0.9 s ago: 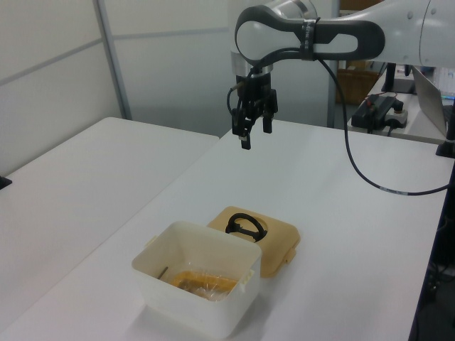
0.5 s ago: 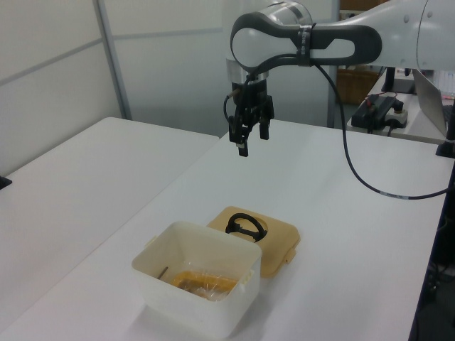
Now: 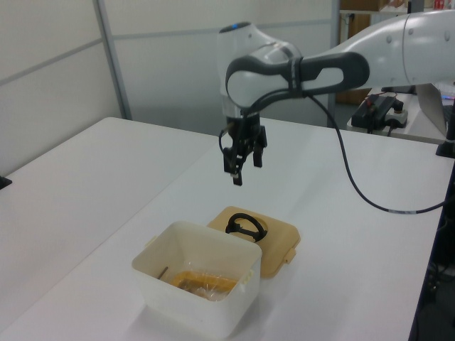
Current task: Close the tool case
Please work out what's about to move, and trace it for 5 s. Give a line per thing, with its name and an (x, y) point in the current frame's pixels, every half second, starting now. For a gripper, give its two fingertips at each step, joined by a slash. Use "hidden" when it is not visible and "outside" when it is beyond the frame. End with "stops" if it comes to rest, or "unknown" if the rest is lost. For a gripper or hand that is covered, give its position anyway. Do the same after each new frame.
tan tool case lid with black handle: (253, 239) (253, 239) (253, 239) (253, 239) (250, 236) (251, 198) (255, 165) (244, 170) (228, 197) (218, 223) (210, 241)
gripper: (258, 167)/(239, 184) (252, 198)/(233, 216) (254, 204)/(236, 221) (250, 217)/(241, 227) (248, 222)/(246, 224) (247, 186)/(245, 188) (262, 132)/(259, 134) (247, 146)/(244, 148) (231, 168)/(228, 170) (219, 196)/(216, 198) (209, 213)/(207, 216)

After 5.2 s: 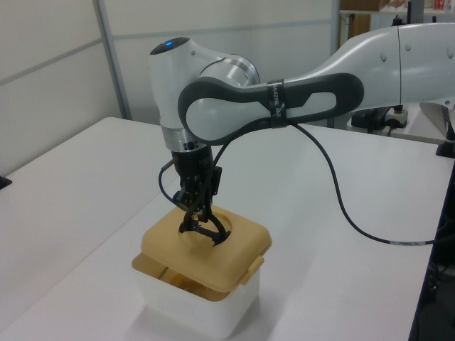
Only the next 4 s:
tan tool case lid with black handle: (207, 246) (198, 255) stops
gripper: (207, 218)/(204, 221) (195, 227)/(193, 230) (190, 232)/(187, 236) (197, 223)/(179, 242) (222, 194)/(199, 220) (242, 169)/(219, 191) (259, 151)/(237, 170) (268, 136)/(246, 154) (268, 136)/(246, 153)

